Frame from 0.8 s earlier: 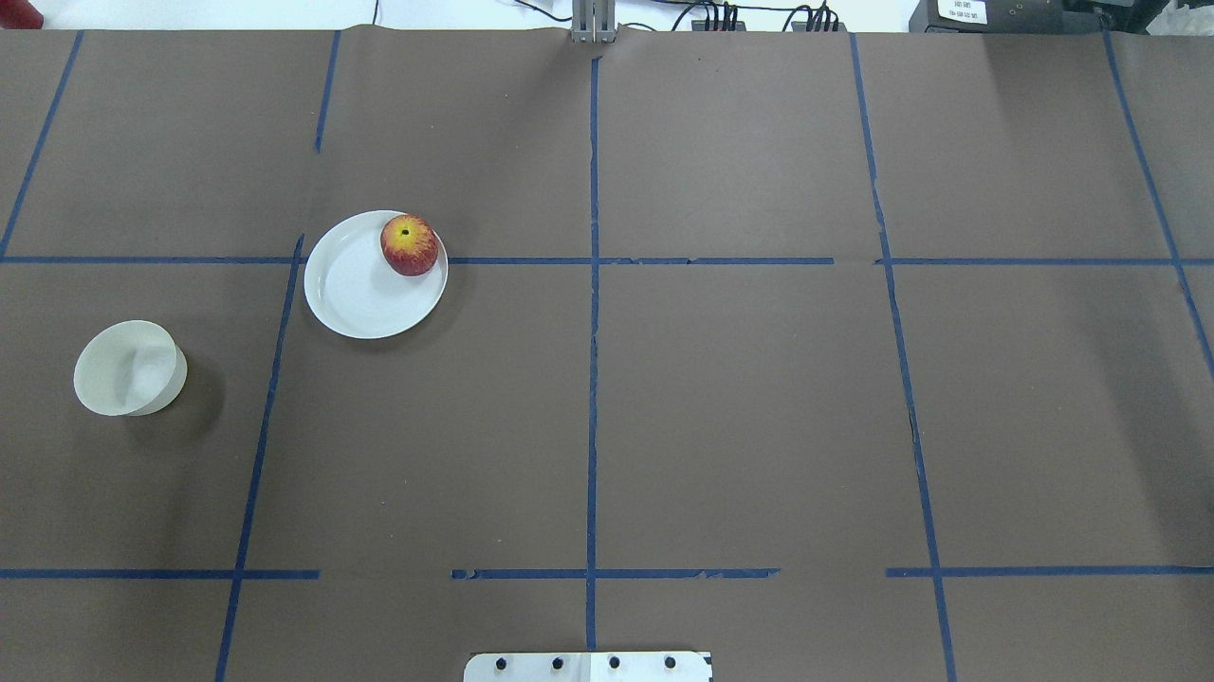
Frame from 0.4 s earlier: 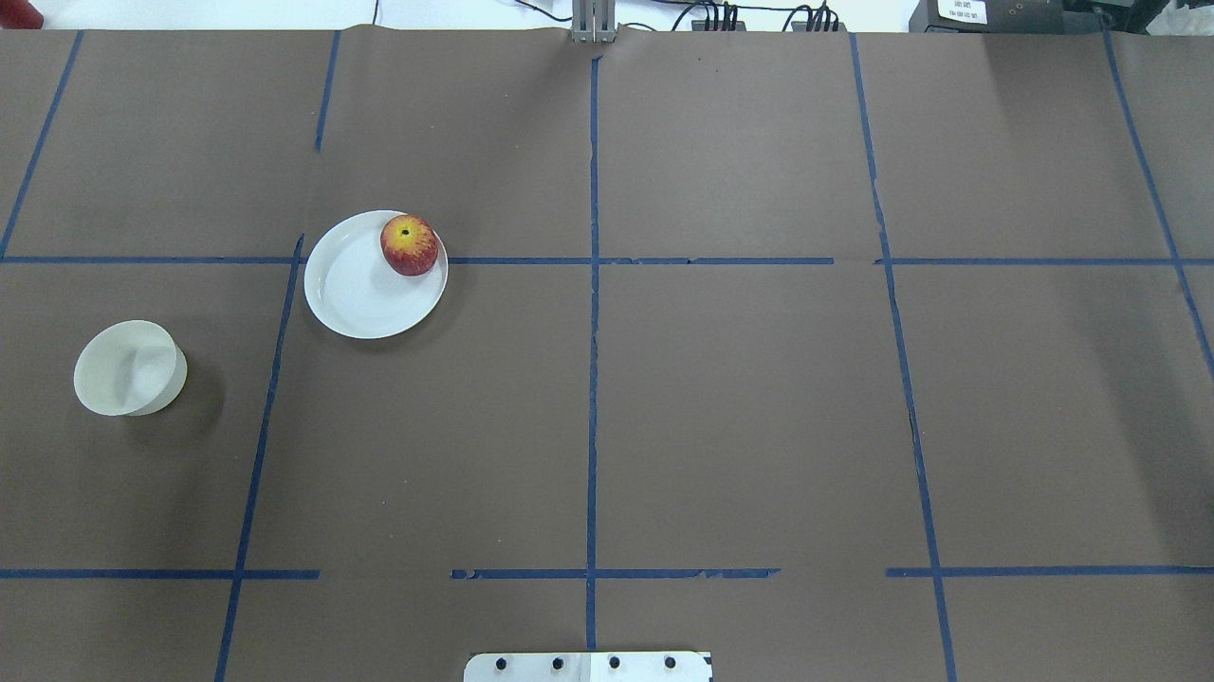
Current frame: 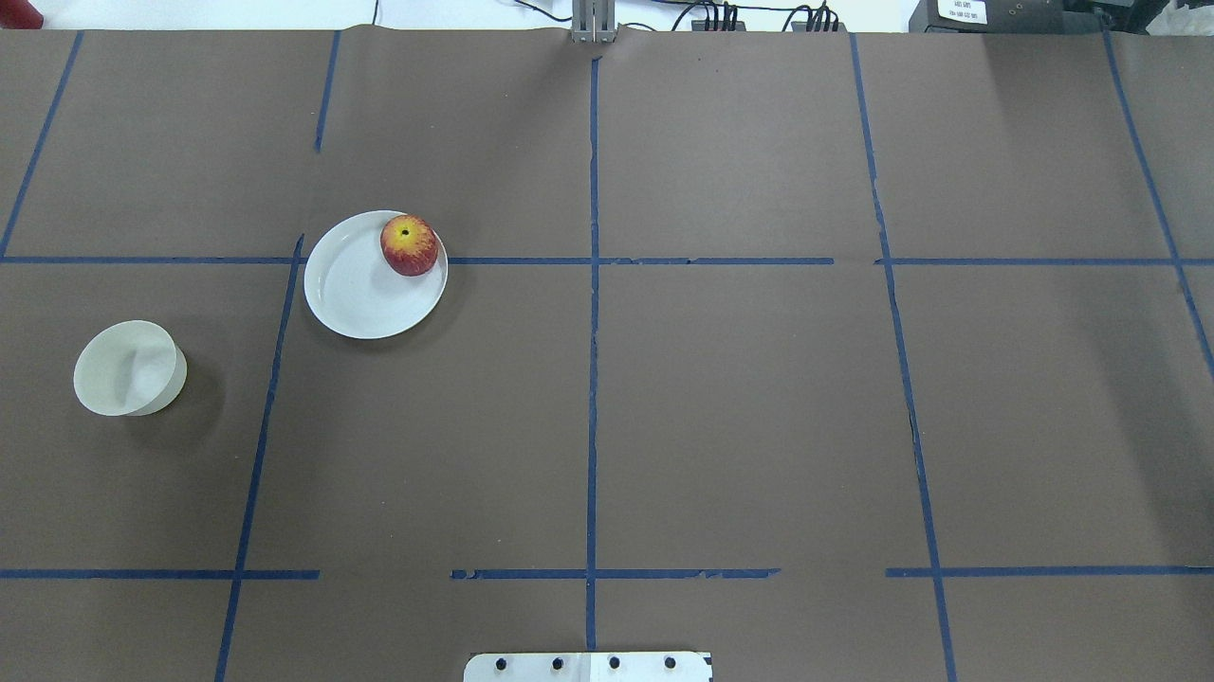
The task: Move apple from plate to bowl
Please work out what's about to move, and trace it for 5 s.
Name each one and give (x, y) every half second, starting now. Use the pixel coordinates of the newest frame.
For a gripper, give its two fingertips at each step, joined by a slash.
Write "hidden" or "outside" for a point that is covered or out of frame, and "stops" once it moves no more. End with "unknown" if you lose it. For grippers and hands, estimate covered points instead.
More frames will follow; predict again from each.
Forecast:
red and yellow apple: (410, 244) (410, 244) (410, 244) (410, 244) (410, 244) (410, 244) (410, 244) (397, 239) (372, 229) (322, 227) (171, 311)
robot's left gripper: outside (13, 208)/(94, 214) (208, 231)/(287, 231) (311, 216)/(384, 213) (359, 229)/(427, 225) (370, 239)/(436, 235) (374, 243)/(438, 240) (378, 247)/(439, 244) (372, 238)/(420, 235) (261, 238)/(318, 240) (117, 321)/(175, 326)

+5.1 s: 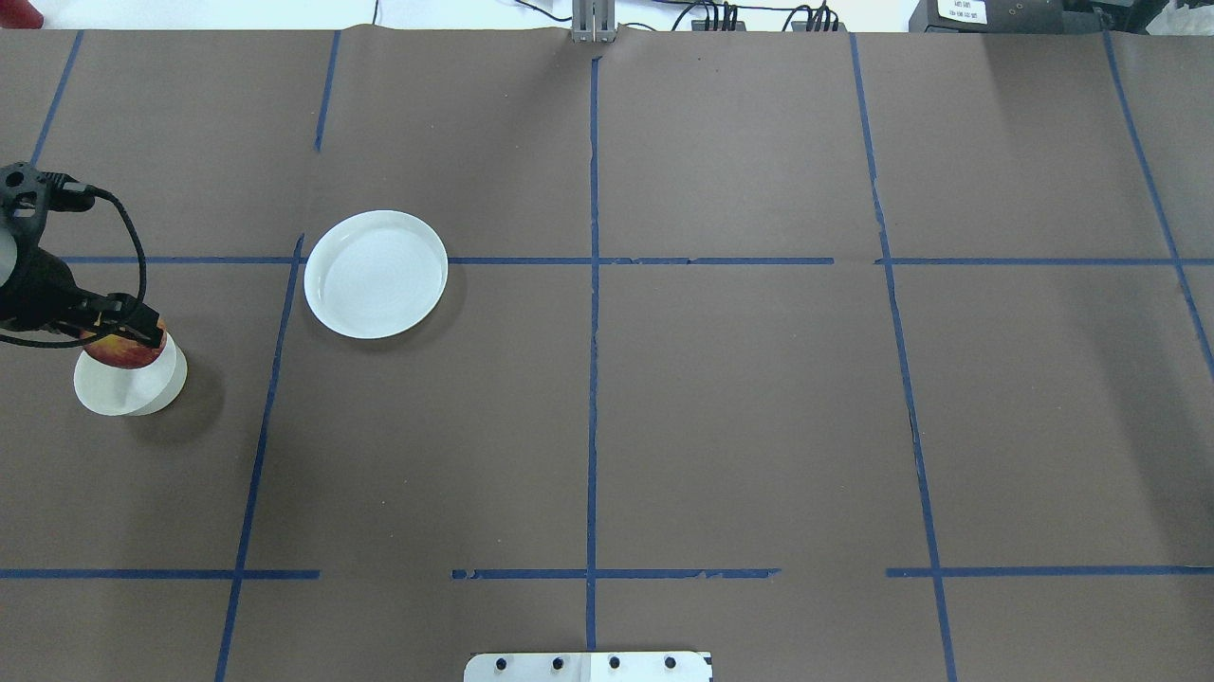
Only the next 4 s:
red and yellow apple: (125, 339) (115, 348) (112, 352) (126, 357) (139, 362) stops
robot's left gripper: (99, 334)/(156, 339) (88, 348)/(142, 353) (87, 351)/(140, 356) (75, 350)/(143, 356) (69, 334)/(141, 342) outside/(13, 266) outside outside outside

